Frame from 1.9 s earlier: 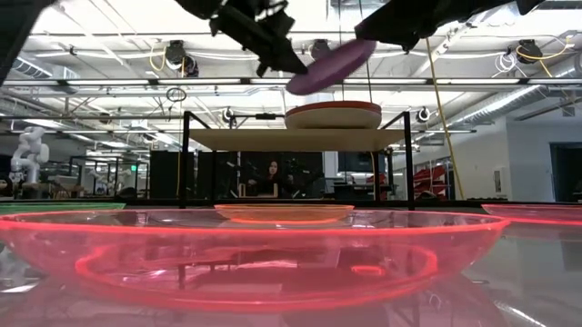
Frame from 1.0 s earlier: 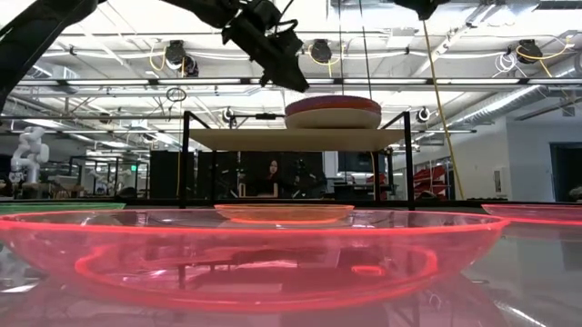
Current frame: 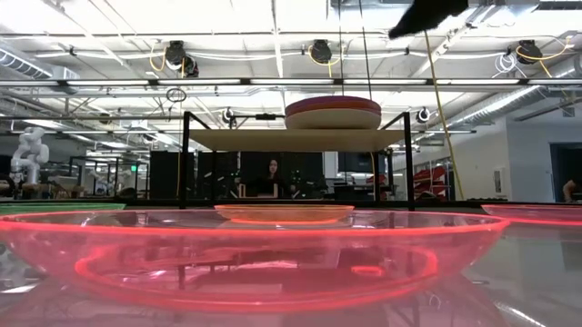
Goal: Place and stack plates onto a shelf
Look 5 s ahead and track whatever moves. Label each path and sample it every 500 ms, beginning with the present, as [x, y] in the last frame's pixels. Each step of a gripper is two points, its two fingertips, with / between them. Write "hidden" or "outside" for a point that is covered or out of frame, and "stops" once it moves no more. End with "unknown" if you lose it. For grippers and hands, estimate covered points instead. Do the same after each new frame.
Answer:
translucent pink plate: [559, 215] [559, 215] [559, 214] [557, 205] [552, 199] [540, 201] [526, 215] [526, 215] [509, 200] [457, 155] [334, 68]
robot's left gripper: outside [212, 10]/outside [218, 23]/[217, 13] [218, 24]/[217, 14] [218, 25]/[218, 15] [218, 25]/[218, 15] [218, 25]/[218, 15] [219, 29]/[218, 19] [219, 29]/[218, 19] [218, 26]/[218, 15] [212, 6]/outside
robot's right gripper: [389, 34]/[388, 37] [453, 127]/[448, 128] [513, 196]/[508, 195] [505, 198]/[502, 197] [519, 213]/[517, 210] [528, 213]/[525, 212] [549, 208]/[540, 207] [549, 211]/[540, 207] [558, 224]/[555, 222] [450, 133]/[450, 133] [317, 29]/[317, 29]

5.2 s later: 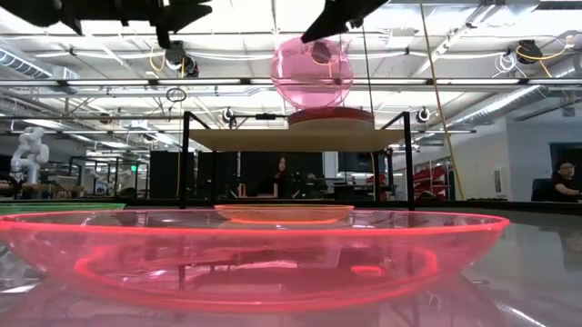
translucent pink plate: [312, 73] [279, 42] [254, 114] [250, 124] stops
robot's left gripper: [213, 9]/outside [213, 11]/[215, 3] [211, 22]/[215, 16] [212, 26]/[215, 19] [212, 28]/[215, 22] [212, 23]/[215, 16] [212, 24]/[215, 17] stops
robot's right gripper: [301, 39]/[301, 39] [276, 26]/[276, 26] [247, 94]/[247, 94] [241, 108]/[241, 108] [259, 79]/[263, 76] [331, 72]/[333, 72] [343, 121]/[344, 120] [355, 124]/[356, 124] [349, 116]/[349, 117] [348, 113]/[348, 114] [339, 60]/[341, 59]

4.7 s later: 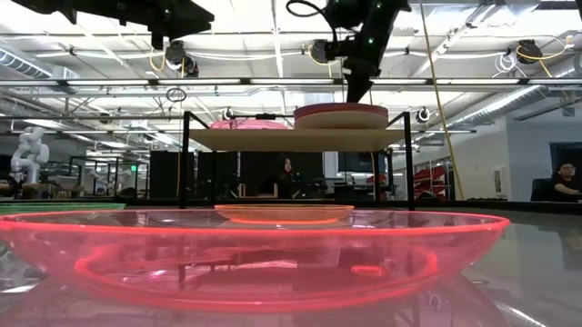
translucent green plate: [47, 213] [47, 213] [47, 213] [47, 213] [47, 213] [47, 213] [56, 189] [122, 166] [188, 144] [254, 121] [252, 127]
robot's left gripper: [212, 27]/[215, 19] [208, 44]/[211, 39] [148, 123]/[147, 123] [68, 165]/[57, 168] [39, 189]/[22, 195] [22, 215]/[4, 226] [34, 179]/[34, 179] [186, 28]/[186, 28] [239, 77]/[239, 77] [247, 110]/[246, 112] [239, 82]/[238, 85]
robot's right gripper: [348, 112]/[349, 111] [336, 15]/[338, 16] outside [357, 0]/[357, 3] outside outside outside outside outside/[360, 0] outside outside/[360, 3]

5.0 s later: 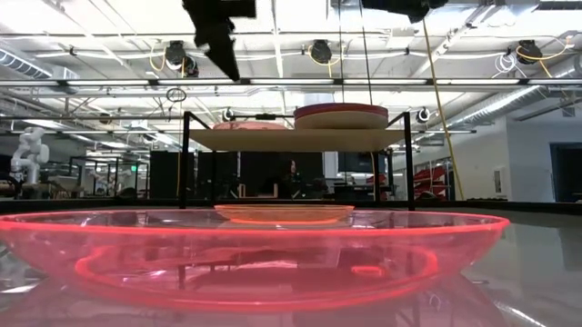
translucent orange plate: [284, 213] [284, 213] [284, 213] [287, 190] [289, 167] [289, 134] [283, 86] [276, 38] [273, 55] [264, 66] [258, 102]
robot's left gripper: [239, 82]/[238, 85] outside [204, 35]/[204, 24] [203, 26]/[203, 14] [203, 27]/[203, 15] [203, 23]/[203, 10] outside outside stops
robot's right gripper: outside/[360, 3] [347, 103]/[343, 101] [349, 202]/[334, 187] [343, 237]/[330, 220] [335, 222]/[334, 222] [299, 87]/[299, 87] [286, 53]/[286, 53] [272, 22]/[272, 22] [270, 41]/[270, 41] [254, 43]/[254, 43] [246, 92]/[246, 92]

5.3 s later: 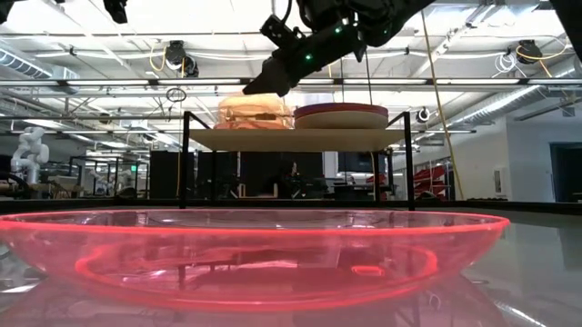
translucent orange plate: [256, 112] [254, 126] stops
translucent pink plate: [251, 257] [251, 257] [251, 257] [251, 257] [251, 257] [251, 262] [259, 89] [258, 26] [256, 63] [258, 112] [256, 119]
robot's left gripper: outside outside outside [217, 47]/[196, 45] [126, 169]/[72, 206] [153, 184]/[96, 234] [161, 156]/[159, 157] [215, 1]/[215, 1] [239, 82]/[239, 82] [240, 107]/[238, 110] [239, 81]/[236, 88]
robot's right gripper: [245, 92]/[246, 92] [244, 85]/[248, 83] [266, 8]/[268, 10] outside outside outside outside outside outside outside outside

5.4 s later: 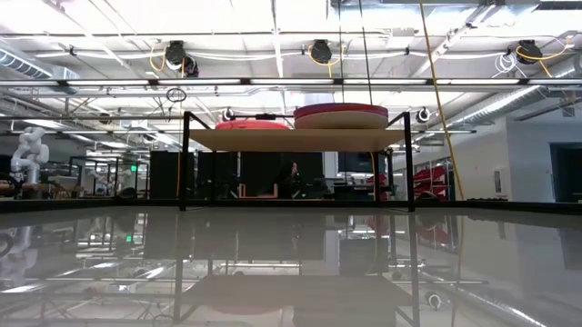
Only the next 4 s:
robot's left gripper: outside/[216, 1] outside outside outside [129, 5]/[129, 5] [141, 35]/[141, 35] [144, 53]/[144, 53] [145, 61]/[145, 60] [145, 62]/[145, 61]
robot's right gripper: outside outside outside [468, 8]/[465, 15] [465, 25]/[461, 30] [462, 41]/[459, 46] [462, 61]/[458, 64] [457, 93]/[456, 93] [455, 75]/[455, 77]

